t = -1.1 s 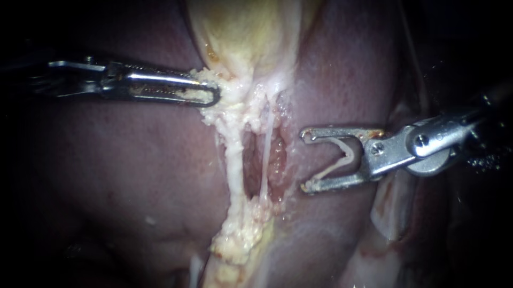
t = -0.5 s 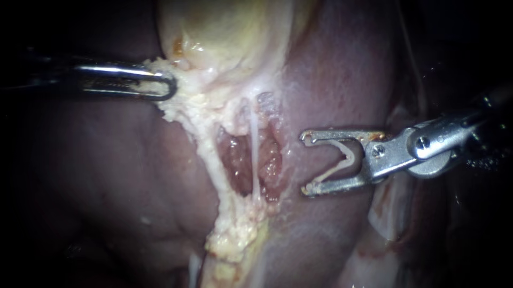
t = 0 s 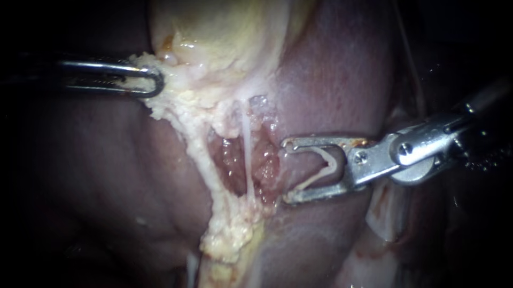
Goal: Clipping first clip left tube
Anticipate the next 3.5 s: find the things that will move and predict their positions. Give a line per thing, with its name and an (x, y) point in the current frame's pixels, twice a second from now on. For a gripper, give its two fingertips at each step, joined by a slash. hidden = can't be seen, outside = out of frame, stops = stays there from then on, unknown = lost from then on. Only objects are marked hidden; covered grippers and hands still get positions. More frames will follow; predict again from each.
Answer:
white surgical clip: (315, 169) (281, 182) (248, 194) (231, 205) (216, 214) (215, 235) (210, 232) (208, 227)
thick white duct: (205, 165) (206, 165) (206, 165) (204, 165) (200, 168) (197, 181) stops
right gripper: (283, 145)/(284, 199) (250, 159)/(252, 213) (220, 175)/(220, 226) (200, 185)/(201, 235) (181, 197)/(185, 243) (179, 222)/(184, 262) (177, 227)/(178, 246) (176, 226)/(175, 234)

